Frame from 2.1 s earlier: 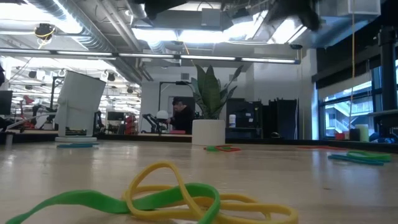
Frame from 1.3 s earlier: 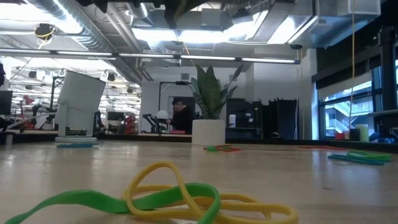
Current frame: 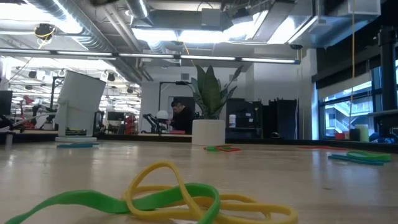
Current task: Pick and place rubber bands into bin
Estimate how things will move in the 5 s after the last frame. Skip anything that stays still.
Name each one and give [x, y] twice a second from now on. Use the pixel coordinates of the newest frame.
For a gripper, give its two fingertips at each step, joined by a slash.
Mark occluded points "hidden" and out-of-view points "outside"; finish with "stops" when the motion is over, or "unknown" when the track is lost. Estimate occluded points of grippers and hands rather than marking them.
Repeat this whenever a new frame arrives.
green rubber band: [118, 207] [118, 207] [118, 207] [118, 207] [118, 207] [118, 207] [118, 207] [118, 207] [118, 207] [115, 206] [90, 204]
yellow rubber band: [202, 200] [202, 200] [202, 200] [202, 200] [202, 200] [202, 200] [202, 200] [202, 200] [202, 200] [201, 201] [185, 202]
robot's left gripper: outside outside outside outside [10, 13]/[6, 9] [127, 24]/[127, 24] [192, 79]/[191, 79] [197, 102]/[183, 92] [132, 109]/[93, 90] [102, 212]/outside outside
robot's right gripper: [325, 12]/[325, 20] [395, 48]/[387, 60] [395, 30]/[386, 47] [332, 9]/[333, 30] [348, 37]/[348, 38] outside outside outside outside outside outside

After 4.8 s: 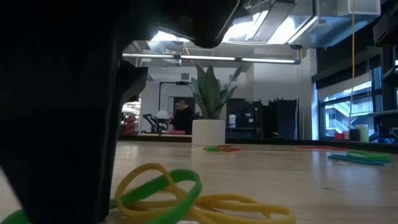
green rubber band: [109, 205] [53, 200] [50, 199] [50, 199] [50, 200] [16, 171] hidden hidden hidden hidden hidden
yellow rubber band: [199, 202] [159, 201] [174, 205] stops
robot's left gripper: outside [23, 190]/[22, 190] [43, 152]/[43, 152] [74, 121]/[70, 117] [7, 209]/outside outside [43, 16]/[43, 16] outside outside outside [109, 38]/[107, 35]
robot's right gripper: outside outside outside outside outside outside outside outside [377, 73]/[377, 73] [333, 66]/[333, 66] [248, 69]/[248, 69]

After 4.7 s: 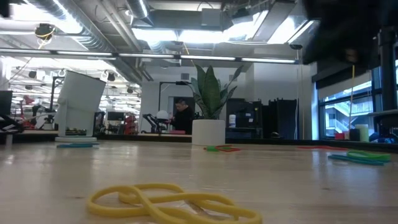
red rubber band: [224, 149] [224, 149] [224, 149] [229, 137] [236, 123] [242, 93] [202, 48] [198, 18] [192, 31] [169, 44] [78, 58]
green rubber band: [218, 149] [218, 149] [218, 149] [220, 146] [222, 142] [231, 149] stops
robot's left gripper: [5, 18]/outside [152, 46]/[151, 43] [159, 72]/[159, 72] [165, 68]/[165, 68] [164, 63]/[164, 63] [154, 14]/[154, 13] [170, 1]/outside [201, 16]/outside [210, 9]/[212, 4] [202, 6]/[202, 6] outside
robot's right gripper: [301, 66]/[301, 66] [230, 72]/[231, 74] [246, 133]/[244, 133] [239, 160]/[234, 159] [241, 145]/[241, 145] [232, 61]/[232, 61] outside outside outside [205, 16]/[206, 23] [229, 42]/[230, 49]

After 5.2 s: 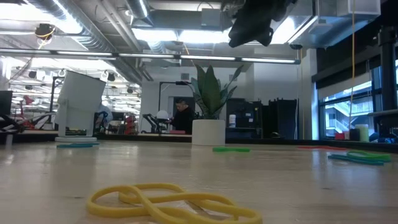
robot's right gripper: [231, 39]/[231, 47] [256, 29]/[253, 39] [345, 41]/[344, 51] outside outside outside outside outside outside outside outside

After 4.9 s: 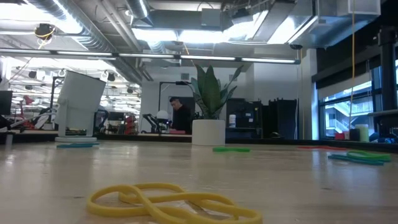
blue rubber band: [77, 145] [77, 145] [77, 145] [77, 145] [77, 145] [77, 145] [77, 145] [77, 145] [75, 145] [71, 141] [76, 82]
robot's left gripper: outside outside outside outside outside outside [37, 57]/[37, 55] [99, 113]/[103, 112] [78, 147]/[85, 150] [73, 138]/[73, 138] [94, 58]/[94, 58]
robot's right gripper: outside outside outside [326, 36]/[320, 43] [357, 69]/[351, 79] [348, 56]/[342, 67] [328, 56]/[325, 66] [313, 63]/[312, 71] [301, 68]/[302, 76] stops

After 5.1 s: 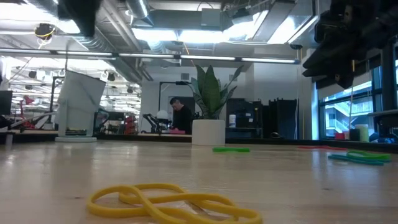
robot's left gripper: [91, 40]/[91, 39] outside outside outside outside outside outside [145, 37]/[145, 37] [177, 76]/[177, 76] [192, 98]/[192, 98] [192, 98]/[192, 97]
robot's right gripper: [303, 69]/[303, 76] [316, 76]/[315, 83] [317, 75]/[316, 83] [317, 75]/[316, 82] [320, 73]/[319, 81] [320, 73]/[319, 82] [319, 73]/[318, 82] [308, 77]/[309, 84] [286, 80]/[288, 83] [323, 123]/[326, 123] [324, 141]/[333, 138]

